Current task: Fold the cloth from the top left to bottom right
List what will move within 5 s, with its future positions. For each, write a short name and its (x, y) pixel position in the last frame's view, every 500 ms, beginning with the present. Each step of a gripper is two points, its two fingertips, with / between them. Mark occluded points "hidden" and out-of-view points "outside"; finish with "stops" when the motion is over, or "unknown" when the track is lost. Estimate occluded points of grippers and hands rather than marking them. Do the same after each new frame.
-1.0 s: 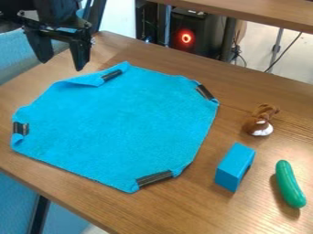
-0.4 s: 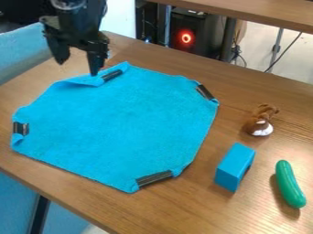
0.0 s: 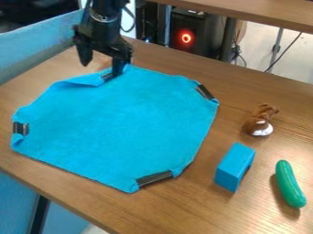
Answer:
blue cloth: (117, 126) (117, 126) (117, 126) (117, 126) (117, 126) (117, 125) (116, 124) (117, 128) (119, 132) (120, 137) (120, 142)
black robot gripper: (85, 66)/(116, 76) (94, 65)/(122, 76) (98, 66)/(126, 78) (96, 69)/(123, 81) (91, 69)/(117, 82) (97, 78)/(106, 82) (96, 80)/(102, 82) (100, 98)/(105, 101) (104, 117)/(108, 120) (107, 136)/(111, 138) (115, 162)/(119, 165)

